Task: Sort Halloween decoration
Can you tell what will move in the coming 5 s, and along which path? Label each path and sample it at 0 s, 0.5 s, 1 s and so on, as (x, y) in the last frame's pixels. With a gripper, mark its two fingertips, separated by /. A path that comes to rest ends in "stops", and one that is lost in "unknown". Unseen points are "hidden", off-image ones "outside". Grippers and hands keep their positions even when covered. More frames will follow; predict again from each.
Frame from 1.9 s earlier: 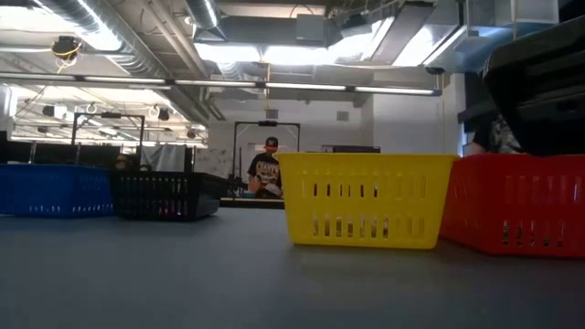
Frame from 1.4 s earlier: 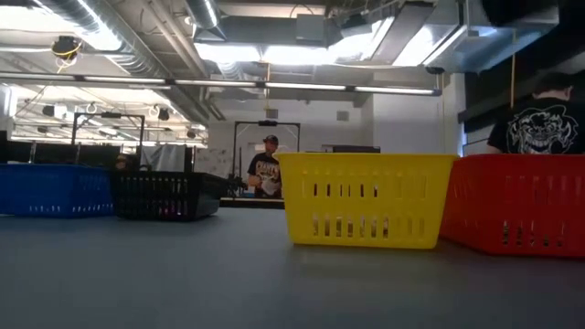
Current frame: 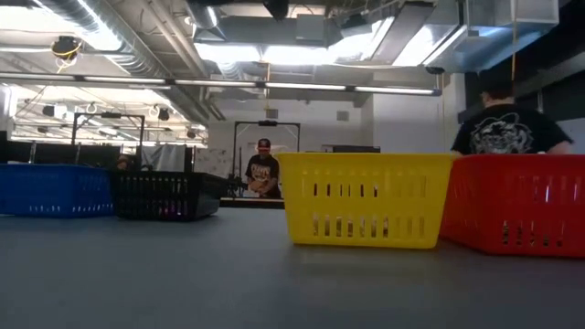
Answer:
robot's left gripper: outside outside outside outside outside outside outside outside outside (99, 39)/(99, 39) (74, 102)/(74, 102)

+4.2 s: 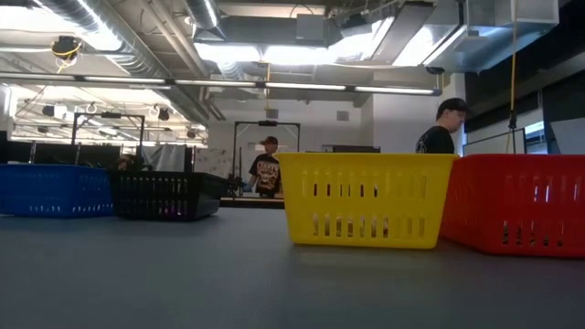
robot's left gripper: outside (86, 56)/(86, 56) (73, 120)/(72, 121) (83, 125)/(82, 129) (165, 31)/(165, 31) outside outside outside (150, 14)/(150, 14) (135, 43)/(135, 43) (132, 61)/(132, 61)
robot's right gripper: outside outside outside outside outside outside outside outside (401, 0)/(401, 1) (377, 55)/(377, 55) (374, 72)/(374, 72)

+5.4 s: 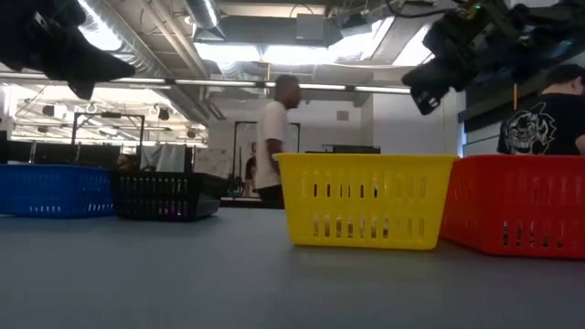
robot's left gripper: (134, 71)/(134, 71) (149, 59)/(149, 59) (155, 69)/(155, 69) (158, 84)/(158, 84) (159, 86)/(159, 86) stops
robot's right gripper: (402, 75)/(402, 75) (430, 67)/(430, 67) (447, 67)/(447, 67) (465, 73)/(465, 73) (478, 73)/(478, 73) (455, 88)/(455, 88) (451, 90)/(451, 90) (446, 101)/(446, 101) (445, 109)/(445, 109) (449, 91)/(449, 91) (466, 78)/(466, 78)

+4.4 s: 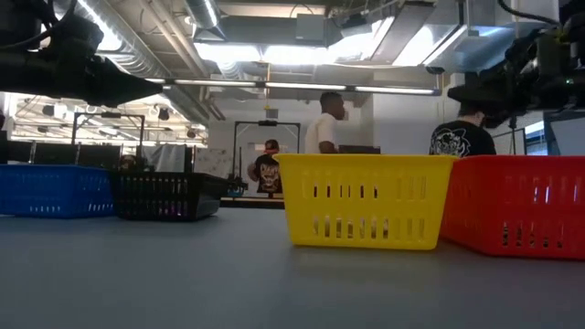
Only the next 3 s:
robot's right gripper: (448, 93)/(448, 93) (465, 80)/(465, 80) stops

